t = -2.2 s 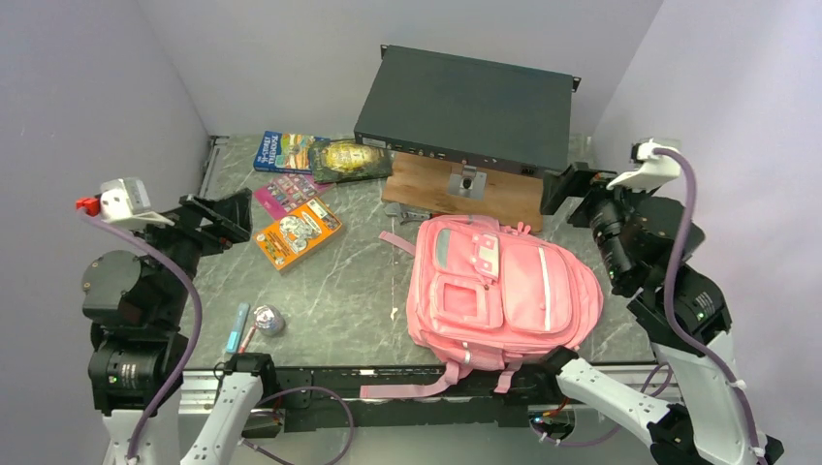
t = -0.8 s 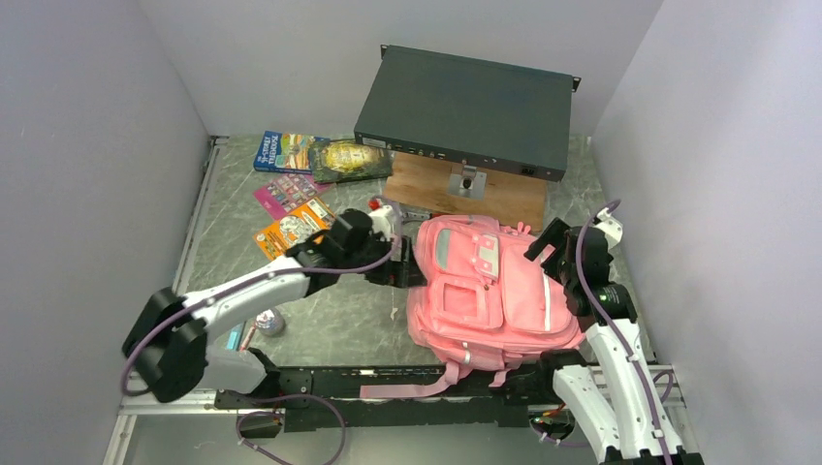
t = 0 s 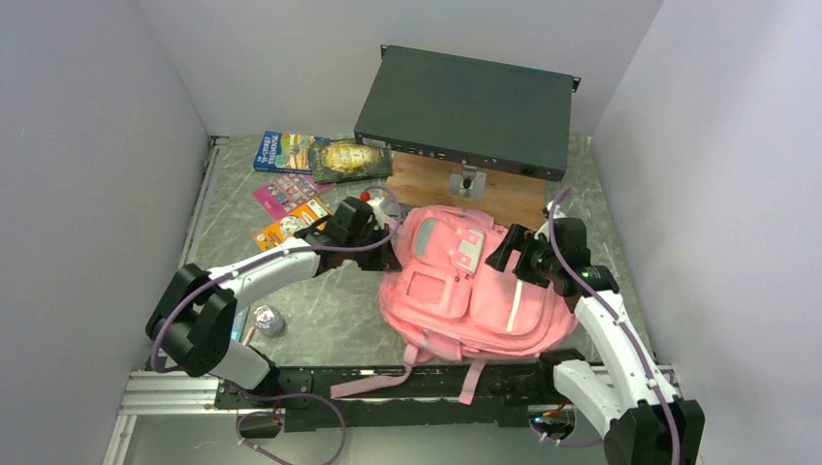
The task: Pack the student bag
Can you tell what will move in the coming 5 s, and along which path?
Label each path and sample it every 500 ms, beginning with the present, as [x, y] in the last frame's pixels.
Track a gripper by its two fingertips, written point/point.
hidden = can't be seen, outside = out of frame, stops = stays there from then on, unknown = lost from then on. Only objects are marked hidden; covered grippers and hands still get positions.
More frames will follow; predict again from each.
pink backpack: [475, 286] [440, 273] [438, 274] [440, 274] [443, 273] [448, 270] [445, 271] [441, 277] [446, 278] [446, 279] [454, 276]
robot's left gripper: [397, 266]/[398, 266] [357, 250]/[361, 251] [340, 257]/[372, 258] [335, 296]/[366, 285] [358, 300]/[376, 291] [367, 271]/[381, 267] [376, 226]/[395, 221] [375, 219]/[406, 214] [356, 245]/[388, 246] [342, 276]/[372, 272] [380, 292]/[396, 290]
robot's right gripper: [487, 260]/[516, 271] [480, 263]/[515, 269] [485, 253]/[506, 261] [479, 261]/[503, 270] [485, 271]/[500, 276] [497, 276]/[497, 276] [465, 291]/[467, 291] [445, 314]/[467, 312] [467, 294]/[497, 295] [485, 269]/[522, 277] [487, 281]/[508, 287]

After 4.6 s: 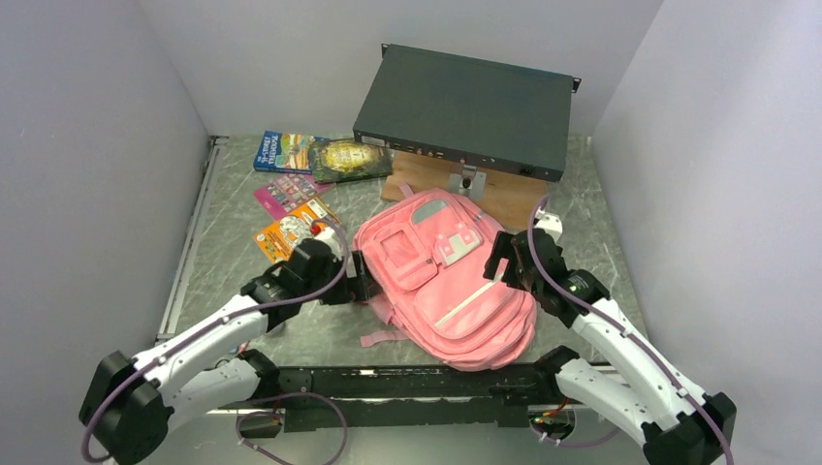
pink backpack: [446, 279] [456, 275] [457, 275] [454, 276] [448, 276] [434, 276] [435, 277] [437, 279] [437, 285] [439, 290] [428, 279]
robot's left gripper: [352, 293]/[381, 289] [389, 285]/[399, 284] [387, 261]/[396, 261] [379, 260]/[408, 262] [390, 283]/[414, 285] [374, 263]/[402, 265] [374, 263]/[404, 266] [377, 267]/[406, 269] [380, 268]/[408, 269] [387, 260]/[414, 261] [396, 228]/[427, 237]
robot's right gripper: [488, 264]/[524, 273] [485, 287]/[503, 292] [427, 304]/[446, 304] [490, 260]/[521, 276] [482, 287]/[499, 298] [458, 294]/[479, 301] [455, 287]/[480, 291] [452, 299]/[478, 302] [451, 323]/[476, 325] [456, 332]/[457, 332] [441, 315]/[441, 316]

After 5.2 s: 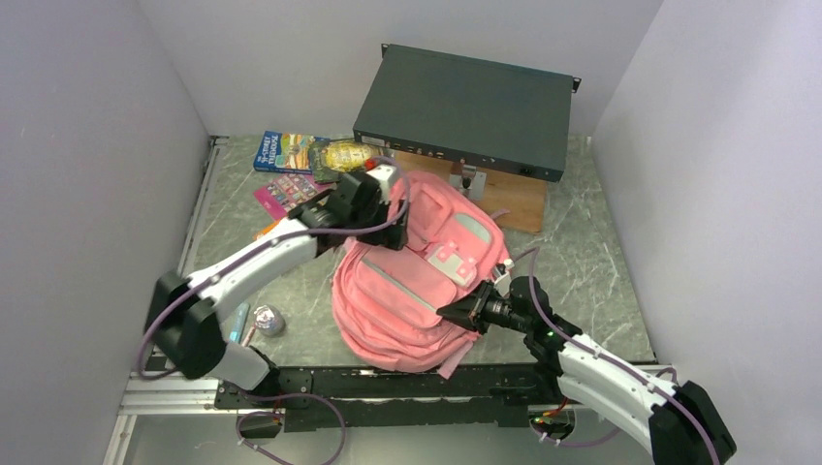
pink backpack: [419, 272] [425, 276] [428, 274] [435, 270] [444, 266] [436, 273] stops
robot's left gripper: [375, 232]/[408, 241] [363, 256]/[396, 266] [346, 235]/[383, 243] [354, 302]/[382, 304] [372, 270]/[402, 275] [363, 249]/[396, 259] [361, 288]/[391, 291] [369, 293]/[398, 294] [389, 249]/[418, 252] [395, 234]/[426, 240] [351, 299]/[382, 299]
robot's right gripper: [439, 310]/[439, 311] [444, 300]/[445, 301] [454, 304]/[454, 305] [450, 306]/[451, 306] [453, 301]/[453, 301] [446, 309]/[446, 310] [451, 317]/[452, 318] [449, 295]/[478, 307] [444, 301]/[472, 308] [444, 289]/[475, 294] [501, 255]/[529, 277]

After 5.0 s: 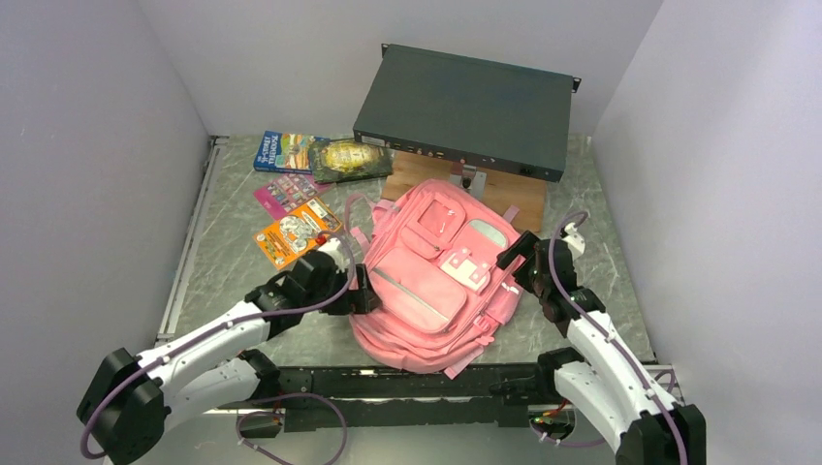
pink backpack: [437, 276] [451, 270] [463, 266] [463, 268] [464, 268] [461, 271] [454, 277] stops
robot's left gripper: [350, 303]/[381, 302] [373, 288]/[403, 284] [394, 262]/[425, 262] [376, 252]/[406, 259] [385, 290]/[410, 296] [395, 294]/[420, 302] [391, 282]/[416, 292] [424, 328]/[444, 336] [440, 344]/[463, 349] [448, 343]/[468, 343] [444, 341]/[457, 341]
robot's right gripper: [500, 255]/[528, 276] [516, 262]/[517, 263] [511, 267]/[535, 290] [458, 297]/[488, 303] [450, 312]/[482, 315] [443, 320]/[472, 322] [425, 334]/[443, 339] [452, 307]/[476, 323] [459, 300]/[480, 317] stops

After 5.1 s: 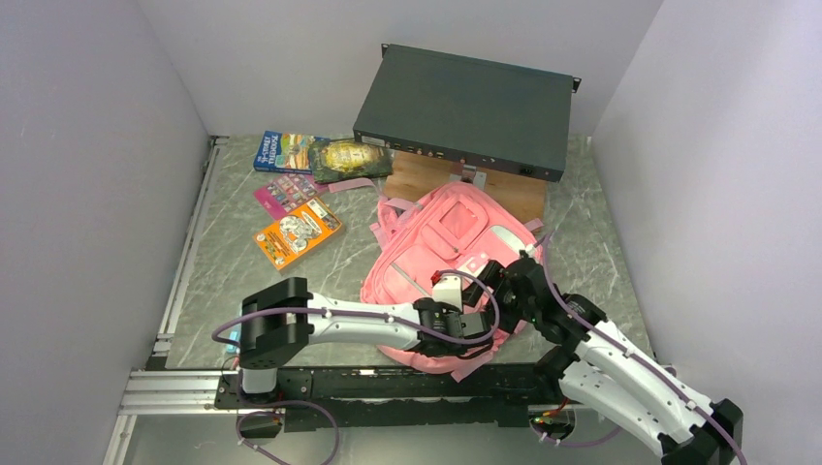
robot's left gripper: [445, 342]/[455, 342] [447, 341]/[447, 341] [416, 327]/[416, 327] [377, 282]/[377, 282] [383, 265]/[383, 265] [376, 259]/[380, 259] [342, 235]/[377, 240] [285, 262]/[325, 260] [283, 278]/[322, 271] [268, 307]/[306, 288] [257, 335]/[287, 306]
robot's right gripper: [457, 298]/[482, 316] [454, 309]/[472, 322] [468, 313]/[468, 314] [473, 312]/[473, 312] [476, 308]/[476, 308] [478, 290]/[500, 298] [441, 287]/[470, 281] [406, 308]/[432, 290] [421, 309]/[438, 295] [430, 294]/[431, 293] [435, 293]/[436, 292]

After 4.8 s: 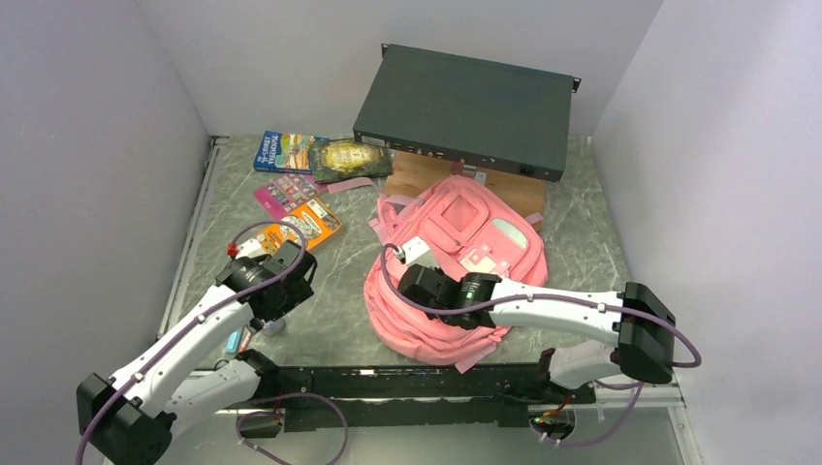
small clear jar of paper clips: [268, 320] [268, 320] [268, 320] [280, 316] [360, 289] [417, 283] [434, 290] [436, 291] hidden hidden hidden
robot's left gripper: [262, 321]/[297, 297] [254, 338]/[281, 307] [257, 338]/[280, 309] [266, 325]/[283, 308] [338, 275]/[355, 267] [405, 284]/[419, 282] [416, 280]/[438, 278] [414, 286]/[424, 287] [453, 293]/[458, 294] [406, 284]/[432, 290] [314, 273]/[347, 263]
robot's right gripper: [430, 295]/[431, 294] [436, 292]/[437, 291] [438, 290]/[438, 289] [438, 289]/[439, 289] [439, 282]/[440, 282] [444, 271]/[445, 271] [441, 271]/[442, 271] [441, 270]/[442, 269] [448, 262]/[448, 262] [444, 266]/[445, 265] [443, 268]/[444, 268]

